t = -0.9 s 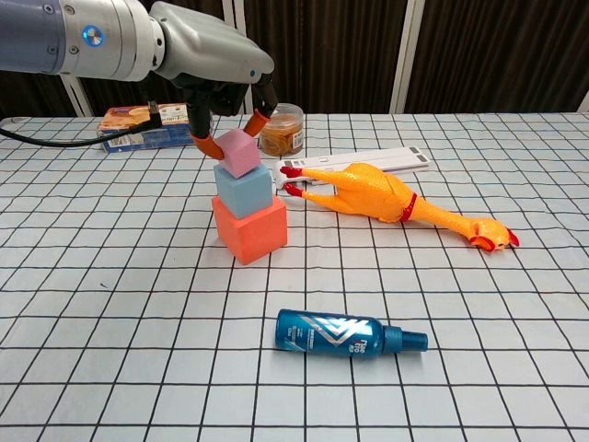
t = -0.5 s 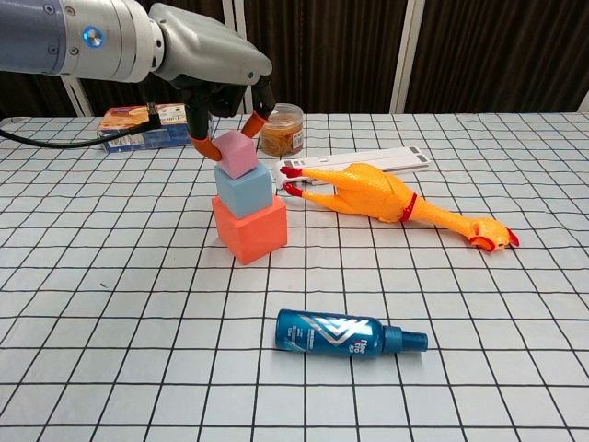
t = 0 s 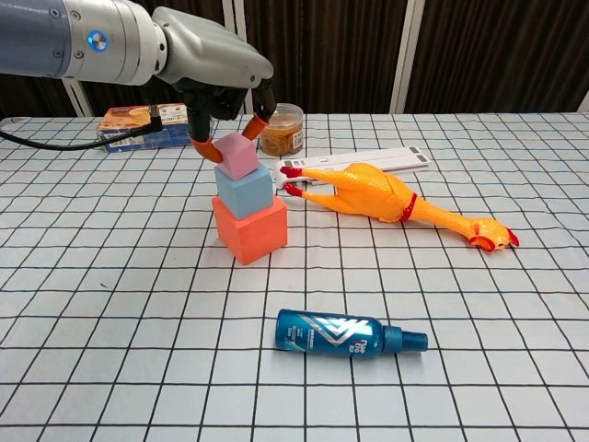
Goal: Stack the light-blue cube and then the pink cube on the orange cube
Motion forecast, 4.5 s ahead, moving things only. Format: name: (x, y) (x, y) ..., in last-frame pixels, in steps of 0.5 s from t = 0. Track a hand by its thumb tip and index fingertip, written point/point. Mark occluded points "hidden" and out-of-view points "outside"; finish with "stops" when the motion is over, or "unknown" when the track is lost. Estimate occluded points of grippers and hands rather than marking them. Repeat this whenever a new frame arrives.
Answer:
robot hand with orange fingertips: (221, 161)/(245, 138) (221, 157)/(251, 137) (201, 142)/(237, 121) (186, 142)/(227, 121) (185, 157)/(223, 136) (188, 162)/(226, 138) (193, 165)/(231, 140) (189, 163)/(226, 138) (124, 90)/(169, 62) (39, 78)/(92, 50)

